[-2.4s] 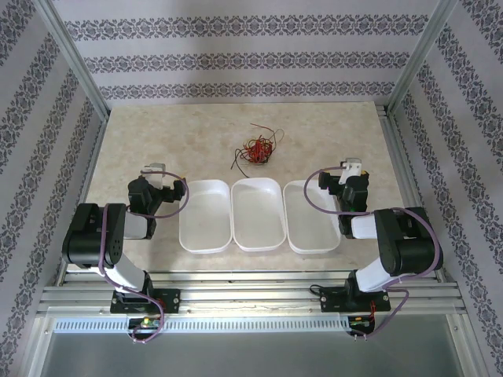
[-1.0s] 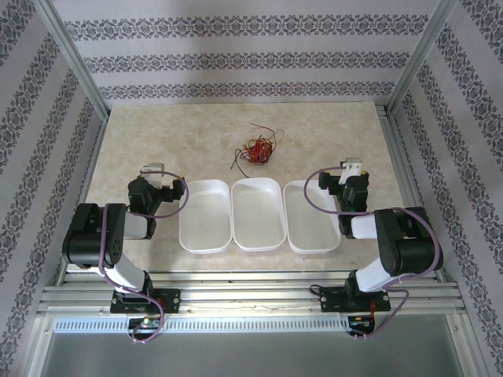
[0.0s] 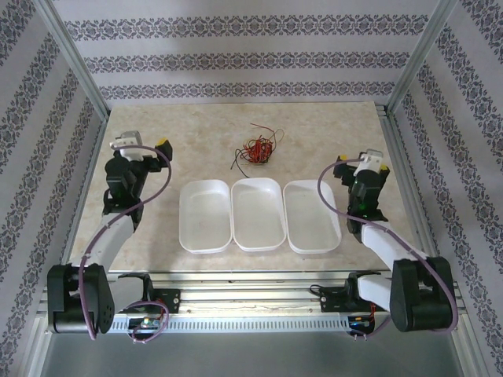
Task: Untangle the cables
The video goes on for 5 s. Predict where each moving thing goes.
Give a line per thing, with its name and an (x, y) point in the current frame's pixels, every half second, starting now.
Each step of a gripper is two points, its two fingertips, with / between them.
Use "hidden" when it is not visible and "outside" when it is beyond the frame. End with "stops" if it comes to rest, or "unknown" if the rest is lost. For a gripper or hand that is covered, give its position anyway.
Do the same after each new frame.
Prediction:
robot's left gripper: (135, 142)/(163, 140) (185, 130)/(210, 128) (218, 140)/(241, 142) (232, 152)/(248, 152) (242, 150)/(253, 149) (247, 147)/(253, 146) stops
robot's right gripper: (346, 157)/(375, 164) (335, 149)/(364, 157) (297, 144)/(322, 148) (276, 142)/(292, 144) (274, 144)/(280, 145) (274, 142)/(280, 143) (269, 138)/(275, 140) (274, 137)/(280, 139) (262, 133)/(268, 134) (261, 139)/(266, 139) (262, 138)/(268, 138)

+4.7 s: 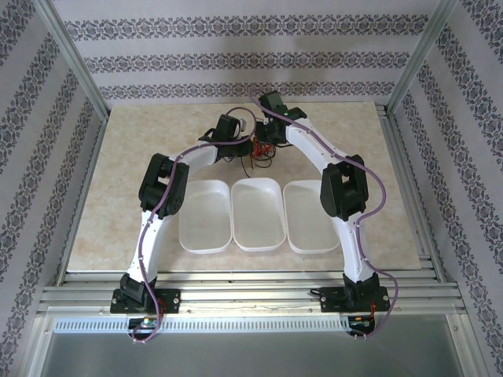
black cable: (263, 148) (264, 148) (264, 148) (265, 144) (267, 139) (268, 136) (269, 133) (269, 130) stops
black cable: (264, 154) (265, 154) (265, 155) (268, 154) (271, 152) (272, 152) (273, 152) (274, 152) (276, 154) (278, 155) (279, 157)
robot's left gripper: (249, 148)/(250, 148) (250, 148)/(251, 147) (250, 148)/(251, 147) (250, 148)/(251, 148) (250, 148)/(251, 148) (250, 148)/(251, 148) (250, 148)/(251, 148) (250, 147)/(251, 147) (243, 147)/(250, 145) (223, 139)/(234, 137) (213, 127)/(229, 129)
robot's right gripper: (261, 138)/(266, 139) (262, 138)/(268, 138) (266, 142)/(266, 142) (265, 132)/(266, 132) (268, 113)/(269, 113) (269, 103)/(270, 103) (273, 94)/(274, 94) (282, 87)/(283, 87) stops

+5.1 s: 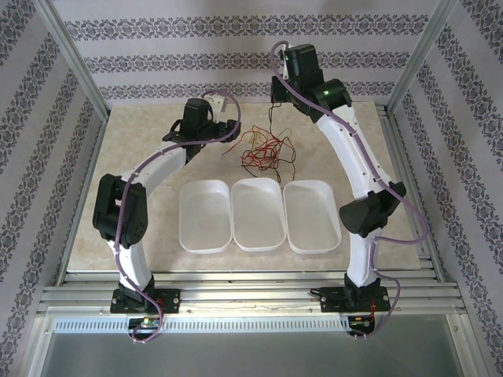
black cable: (272, 128) (272, 126) (271, 125) (271, 123) (270, 117) (270, 93) (285, 84) (318, 128) (315, 182) (309, 211) (307, 222)
robot's left gripper: (218, 120)/(236, 125) (252, 125)/(264, 147) (260, 121)/(268, 146) (261, 132)/(266, 144) (264, 137)/(264, 137) stops
robot's right gripper: (281, 84)/(282, 84) (281, 85)/(282, 85) (278, 82)/(279, 82) (278, 81)/(278, 81) (277, 81)/(277, 81) (286, 57)/(287, 57) (309, 44)/(310, 44) (352, 93)/(353, 93) (332, 156)/(333, 156) (322, 182)/(323, 183) (317, 201)/(317, 201)

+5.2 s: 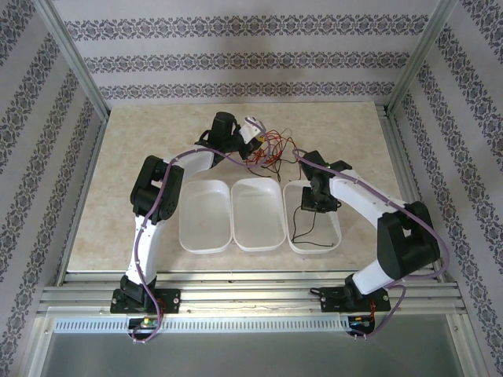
robot's right gripper: (315, 209)/(315, 209) (311, 209)/(318, 210) (315, 186)/(330, 189) (323, 156)/(338, 161) (309, 138)/(322, 141) (290, 132)/(302, 133) (288, 134)/(299, 134) (298, 141)/(306, 142) (298, 148)/(305, 149) (293, 149)/(301, 150) (293, 155)/(300, 156)

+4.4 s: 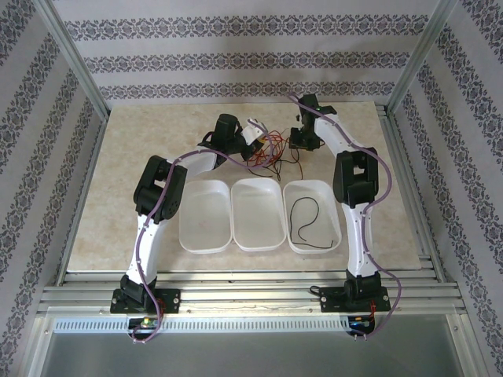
black cable: (279, 159) (279, 159) (280, 159) (284, 154) (283, 138) (282, 121) (278, 107) (279, 113) (278, 113) (276, 107) (274, 106)
black cable: (265, 161) (265, 161) (265, 161) (267, 160) (274, 151) (281, 139) (277, 126) (279, 130) (277, 132) stops
red cables: (272, 152) (271, 152) (271, 152) (272, 151) (277, 145) (282, 137) (285, 135) (281, 146) (277, 151) stops
yellow cables: (272, 145) (272, 145) (272, 145) (273, 145) (275, 142) (278, 138) (280, 135) (280, 139) stops
robot's left gripper: (262, 141)/(262, 141) (262, 141)/(262, 141) (262, 141)/(262, 141) (262, 141)/(262, 141) (262, 141)/(262, 141) (266, 144)/(266, 145) (266, 143)/(266, 144) (257, 142)/(264, 152) (253, 127)/(263, 139) (255, 121)/(264, 132) (261, 133)/(267, 144)
robot's right gripper: (294, 148)/(302, 149) (293, 155)/(300, 155) (298, 156)/(299, 156) (303, 148)/(304, 148) (305, 112)/(306, 112) (293, 93)/(294, 93) (289, 76)/(289, 76) (292, 90)/(293, 90) (290, 90)/(291, 90) (288, 86)/(289, 86) (287, 87)/(287, 87)

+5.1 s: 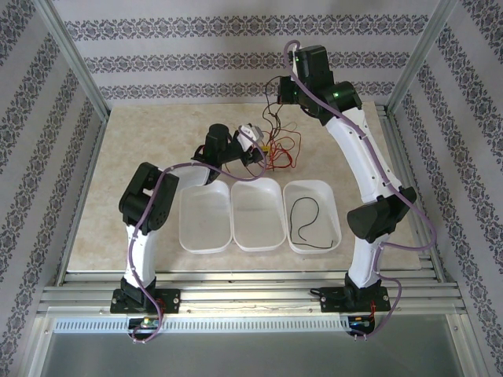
black cable: (274, 106) (274, 106) (274, 105) (274, 104) (276, 98) (283, 81) (295, 93) (307, 148) (311, 191) (310, 208) (310, 213)
black cable: (273, 130) (273, 130) (272, 129) (272, 128) (271, 129) (268, 137) (266, 138) (266, 124) (265, 110) (263, 105) (262, 107)
red cables: (277, 152) (278, 152) (278, 152) (278, 152) (277, 152) (276, 156) (276, 157) (272, 154) (268, 150) stops
yellow cables: (278, 142) (278, 142) (278, 142) (278, 142) (277, 142) (277, 143) (277, 144) (275, 140) (272, 135) stops
robot's left gripper: (261, 135)/(268, 147) (266, 132)/(272, 143) (269, 128)/(273, 135) (271, 130)/(275, 137) (269, 134)/(269, 134) (267, 140)/(267, 140) (265, 135)/(265, 135) (268, 120)/(268, 120) (268, 111)/(268, 111) stops
robot's right gripper: (286, 87)/(287, 87) (285, 86)/(286, 87) (284, 87)/(285, 87) (284, 87)/(285, 87) (286, 79)/(287, 79) (294, 60)/(294, 60) (318, 70)/(319, 70) (336, 135)/(336, 135) (330, 178)/(330, 178) (331, 196)/(332, 196) (329, 201)/(330, 201)

